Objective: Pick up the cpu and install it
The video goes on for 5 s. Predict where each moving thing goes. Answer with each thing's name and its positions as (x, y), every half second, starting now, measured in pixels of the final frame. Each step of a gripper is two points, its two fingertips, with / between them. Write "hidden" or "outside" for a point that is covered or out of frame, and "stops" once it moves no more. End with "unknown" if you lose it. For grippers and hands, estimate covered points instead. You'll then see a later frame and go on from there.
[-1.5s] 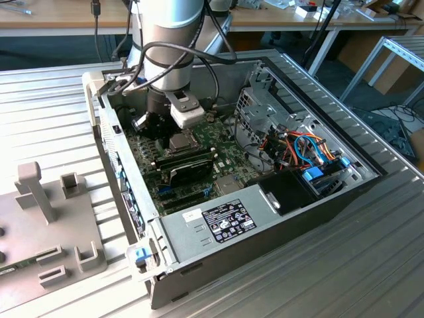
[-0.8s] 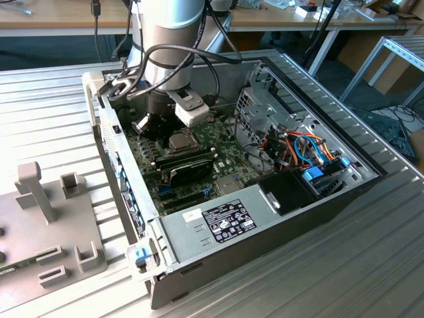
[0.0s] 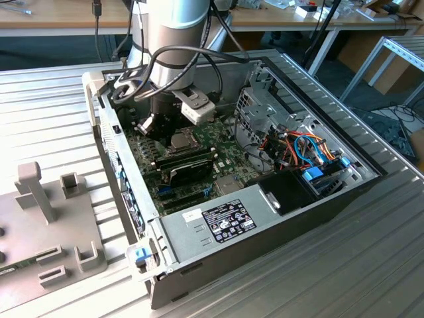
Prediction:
gripper: (165, 144)/(165, 144) (166, 144)/(166, 144) (167, 141)/(167, 141) (168, 137)/(168, 137) (169, 130)/(169, 130) (170, 124)/(170, 124) (171, 119)/(171, 119) (171, 119)/(171, 119) (171, 119)/(171, 119) (172, 119)/(172, 119) (178, 118)/(178, 118)

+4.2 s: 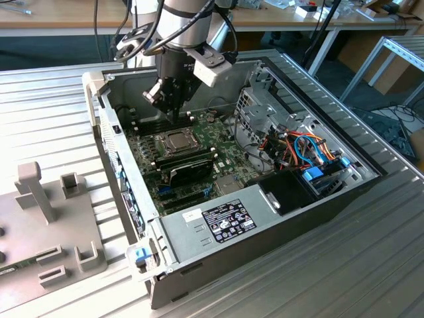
gripper: (171, 119)/(172, 119) (174, 119)/(174, 119) (181, 118)/(181, 117) stops

